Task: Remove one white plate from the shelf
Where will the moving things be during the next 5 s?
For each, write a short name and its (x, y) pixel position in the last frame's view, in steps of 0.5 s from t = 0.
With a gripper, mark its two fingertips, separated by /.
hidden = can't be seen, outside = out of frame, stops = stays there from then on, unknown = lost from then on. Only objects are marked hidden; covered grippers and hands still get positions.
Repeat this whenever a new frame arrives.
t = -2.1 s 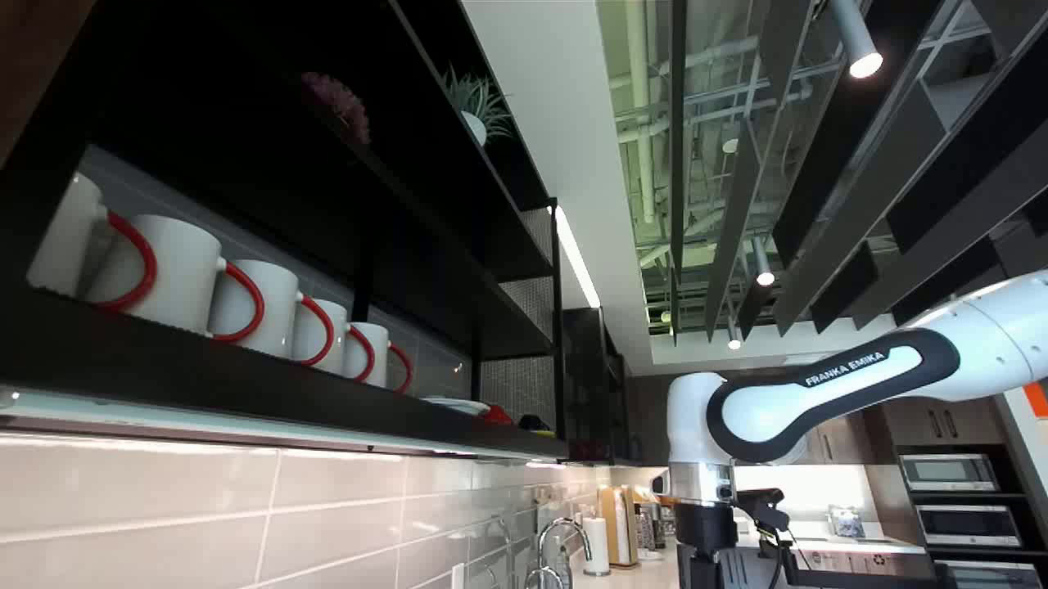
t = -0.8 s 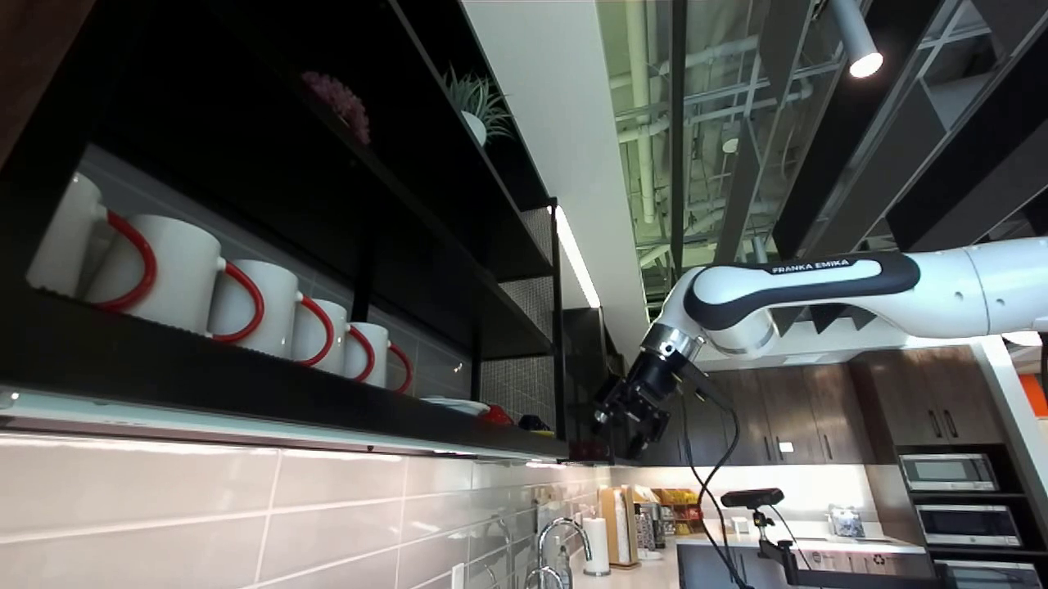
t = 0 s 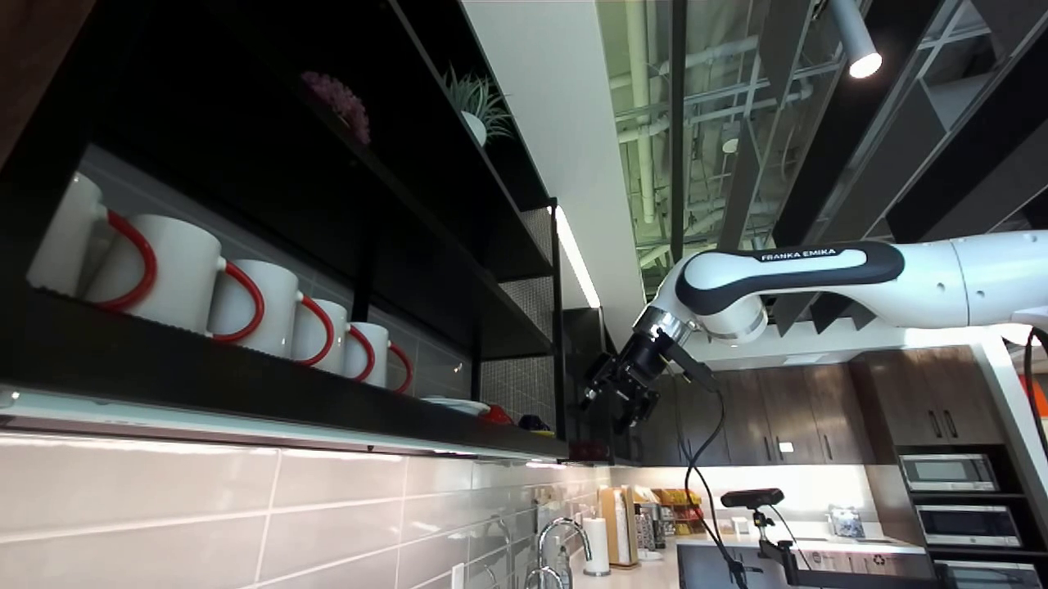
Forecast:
gripper: (617, 434)/(585, 413) (617, 434)/(585, 414) (593, 423)/(569, 408) (560, 393)/(542, 394) (533, 384)/(521, 395) (526, 393)/(515, 409) (501, 392)/(491, 418) (489, 376)/(480, 406) (480, 369)/(473, 401) (465, 366)/(457, 399) (459, 365)/(451, 398)

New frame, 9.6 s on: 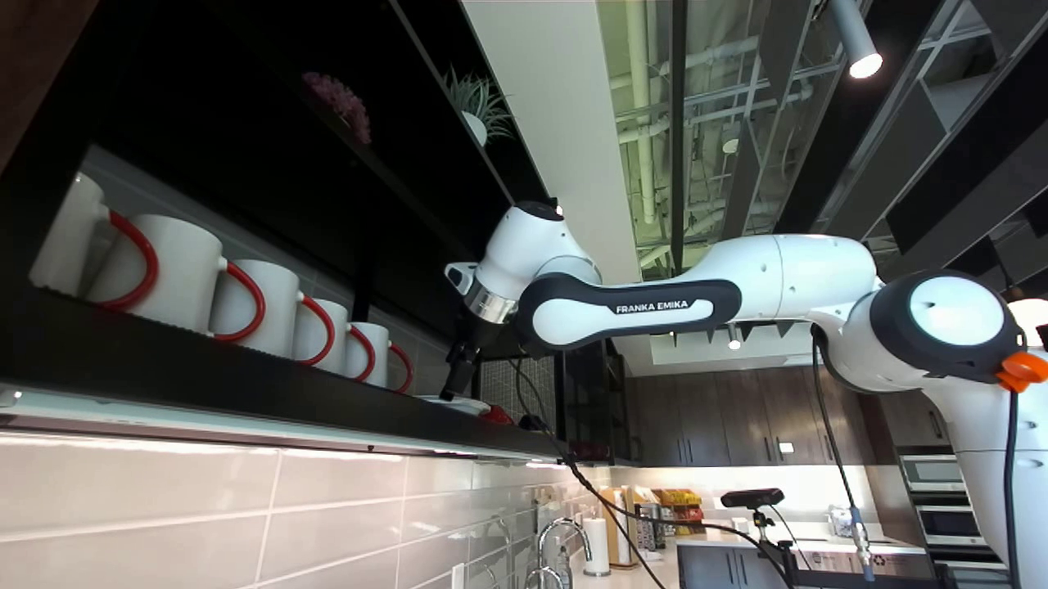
gripper: (451, 362)/(446, 396) (451, 362)/(445, 396) (449, 357)/(439, 389) (452, 361)/(438, 391) (459, 358)/(437, 384) (456, 376)/(432, 402) (459, 368)/(432, 392) (469, 364)/(439, 376) (497, 358)/(466, 361) (512, 364)/(480, 363) (531, 371)/(505, 354)

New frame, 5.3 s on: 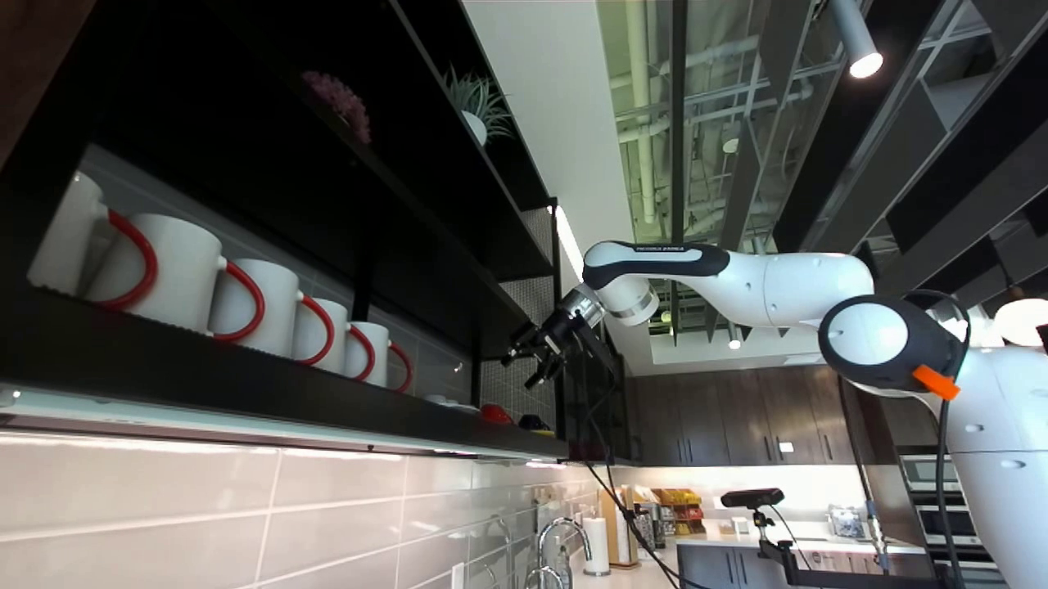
white plate: (439, 404) (439, 404) (439, 404) (439, 404) (439, 404) (438, 401) (437, 390) (441, 382) (459, 379) (494, 397) (530, 435)
gripper: (527, 389)/(505, 369) (506, 400)/(484, 382) (491, 406)/(470, 387) (484, 412)/(463, 394) (473, 418)/(459, 406) (471, 406)/(467, 403) (474, 395)/(473, 395) (481, 375)/(480, 374) (500, 377)/(500, 377) (538, 395)/(537, 394) (577, 440)/(577, 439)

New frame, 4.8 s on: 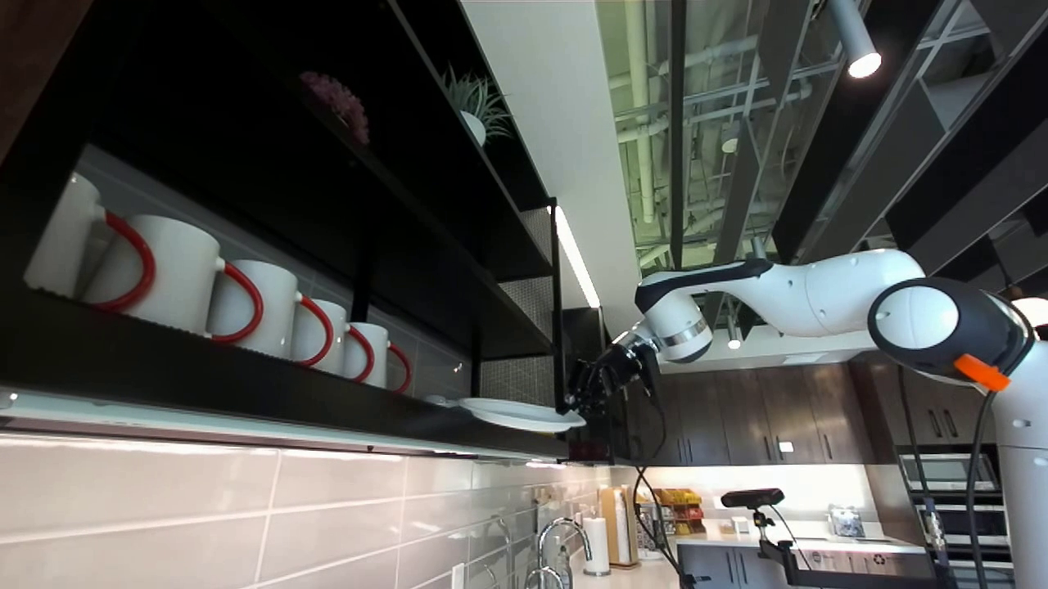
white plate: (519, 416) (545, 463) hidden hidden hidden hidden hidden hidden hidden hidden hidden
gripper: (561, 417)/(561, 416) (582, 452)/(582, 451) (582, 453)/(581, 452) (604, 570)/(604, 569) outside outside outside outside outside outside outside

